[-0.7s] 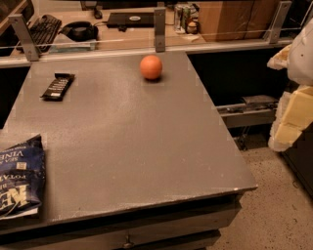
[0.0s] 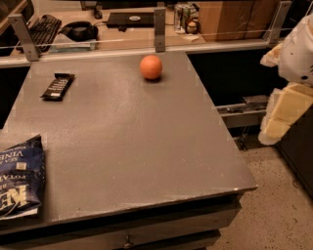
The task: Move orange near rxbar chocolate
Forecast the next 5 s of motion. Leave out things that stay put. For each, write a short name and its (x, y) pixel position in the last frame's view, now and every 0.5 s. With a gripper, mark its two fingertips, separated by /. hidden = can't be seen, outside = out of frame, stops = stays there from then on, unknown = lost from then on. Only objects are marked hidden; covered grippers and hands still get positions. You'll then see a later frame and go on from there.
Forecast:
orange: (151, 67) (151, 67) (151, 67) (151, 67) (151, 67) (151, 67) (151, 67) (152, 64) (153, 60) (152, 59) (132, 53)
robot gripper with yellow fingers: (266, 141)/(262, 62) (238, 121)/(240, 54) (211, 101)/(219, 46) (187, 87)/(199, 41) (164, 79)/(180, 41) (153, 83)/(168, 49) (148, 82)/(159, 55) (146, 75)/(154, 58) (147, 70)/(153, 54) (147, 69)/(152, 53) (127, 64)/(133, 48)

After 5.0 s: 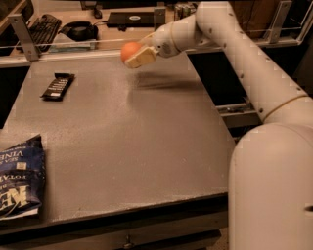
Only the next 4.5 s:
orange: (132, 53) (97, 49) (85, 53) (84, 62) (83, 71) stops
robot gripper with yellow fingers: (127, 64)/(133, 48) (93, 60)/(98, 43) (81, 65)/(87, 48) (80, 74)/(86, 56) (80, 83)/(86, 65) (80, 83)/(86, 65) (81, 84)/(89, 63) (84, 87)/(95, 58) (102, 84)/(115, 50) (118, 81)/(132, 45)

